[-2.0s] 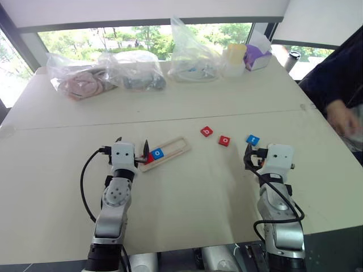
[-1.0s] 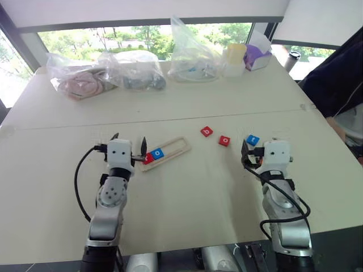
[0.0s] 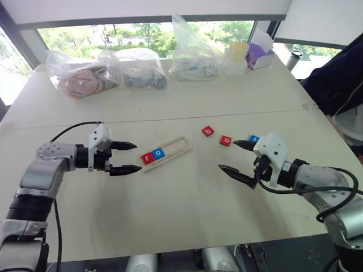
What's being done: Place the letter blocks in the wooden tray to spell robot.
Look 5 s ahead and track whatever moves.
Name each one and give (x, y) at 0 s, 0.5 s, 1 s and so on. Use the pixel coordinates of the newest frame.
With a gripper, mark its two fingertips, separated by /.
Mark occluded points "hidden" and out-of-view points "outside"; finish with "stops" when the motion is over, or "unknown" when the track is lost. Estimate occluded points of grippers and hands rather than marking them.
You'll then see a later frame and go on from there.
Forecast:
wooden tray: (164, 154) (164, 154) (164, 154) (164, 154) (166, 154) (188, 177) (191, 178) (189, 178) stops
red letter r block: (148, 158) (148, 158) (148, 158) (149, 158) (150, 158) (169, 178) (171, 178) (169, 179) stops
blue letter o block: (158, 154) (158, 154) (158, 154) (159, 154) (161, 154) (181, 176) (183, 177) (181, 177) stops
red letter b block: (208, 131) (208, 131) (208, 131) (208, 131) (209, 132) (209, 132) (209, 132) (206, 132) (203, 131) (214, 136) (235, 145)
left gripper: (137, 147)/(142, 168) (140, 154)/(145, 176) (142, 152)/(149, 174) (142, 151)/(150, 172) (145, 153)/(151, 172) (165, 169)/(167, 192) (168, 169)/(168, 193) (156, 166)/(159, 190) (144, 163)/(150, 188) (146, 159)/(153, 184) (151, 156)/(157, 181)
right gripper: (218, 165)/(233, 142) (213, 164)/(230, 141) (208, 164)/(224, 141) (208, 164)/(224, 141) (208, 163)/(223, 141) (209, 163)/(226, 140) (211, 161)/(227, 139) (202, 151)/(218, 133) (194, 141)/(208, 127) (205, 140)/(217, 130) (228, 146)/(238, 139)

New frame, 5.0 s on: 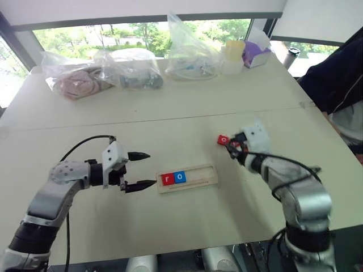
red letter b block: (235, 145) (233, 165) (237, 168) (237, 168) (233, 169) (223, 163) (205, 166) (197, 172) (195, 173) stops
left gripper: (151, 156)/(157, 181) (153, 158)/(159, 183) (152, 161)/(157, 186) (153, 162)/(159, 187) (153, 160)/(159, 185) (153, 159)/(160, 184) (156, 156)/(163, 182) (156, 158)/(163, 183) stops
right gripper: (228, 146)/(238, 139) (223, 167)/(235, 155) (222, 173)/(237, 151) (233, 180)/(238, 156) (230, 175)/(233, 163) (221, 169)/(222, 157) (202, 173)/(203, 159) (195, 178)/(195, 165) (194, 180)/(193, 166) (191, 181)/(191, 165) (194, 176)/(196, 152)

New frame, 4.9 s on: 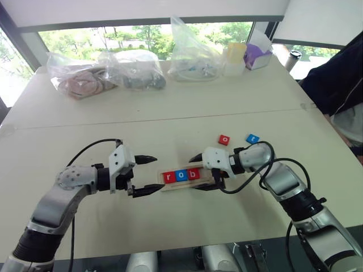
red letter o block: (223, 140) (223, 140) (223, 140) (224, 141) (228, 147) (233, 165) (235, 172) (231, 169) (224, 163) (212, 167) (208, 171)
left gripper: (158, 159)/(165, 185) (157, 158)/(165, 184) (161, 155)/(168, 180) (161, 154)/(168, 180) (162, 154)/(169, 179) (163, 154)/(169, 179) (163, 156)/(170, 182) (164, 159)/(171, 185) stops
right gripper: (190, 187)/(189, 162) (208, 132)/(223, 115) (208, 136)/(232, 126) (211, 142)/(234, 133) (222, 150)/(234, 142) (221, 168)/(234, 156) (229, 181)/(238, 162) (230, 182)/(235, 161) (223, 171)/(225, 157) (211, 174)/(212, 161) (207, 177)/(207, 164)

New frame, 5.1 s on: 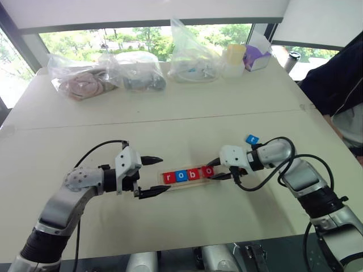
red letter r block: (169, 178) (169, 178) (169, 178) (169, 178) (168, 178) (166, 178) (166, 178) (166, 178) (163, 178) stops
blue letter o block: (181, 176) (181, 176) (181, 176) (181, 176) (179, 176) (178, 176) (177, 176) (177, 176) (175, 176) stops
red letter b block: (193, 174) (193, 174) (193, 174) (193, 174) (191, 174) (189, 175) (188, 175) (188, 175) (186, 175) stops
red letter o block: (208, 171) (206, 173) (206, 172) (205, 172) (203, 172) (200, 173) (199, 173) (199, 173) (197, 173) stops
blue letter t block: (252, 140) (252, 140) (252, 140) (252, 140) (252, 140) (252, 140) (252, 140) (252, 140) (248, 138) (243, 148) (238, 162)
left gripper: (163, 160)/(171, 186) (163, 159)/(171, 185) (163, 158)/(172, 184) (164, 158)/(172, 184) (165, 158)/(173, 184) (165, 157)/(173, 183) (167, 156)/(174, 183) (171, 155)/(177, 182) stops
right gripper: (207, 178)/(206, 165) (206, 186)/(202, 159) (206, 179)/(205, 153) (212, 176)/(209, 150) (211, 173)/(210, 147) (207, 172)/(207, 147) (221, 158)/(227, 136) (244, 136)/(264, 123) (234, 133)/(257, 129) (230, 146)/(249, 143) (229, 160)/(244, 157)

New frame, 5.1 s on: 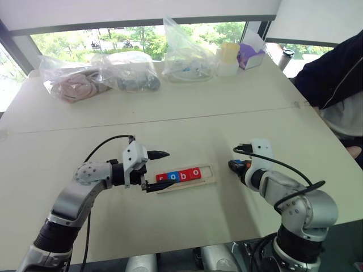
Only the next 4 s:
blue letter t block: (237, 164) (230, 168) (231, 168) (233, 168) (231, 164) (219, 167) (213, 170) stops
right gripper: (229, 163)/(243, 160) (216, 171)/(229, 159) (231, 182)/(239, 160) (229, 180)/(233, 158) (227, 171)/(229, 158) (218, 174)/(217, 161) (212, 177)/(210, 164) (211, 180)/(208, 162) (210, 185)/(206, 159)

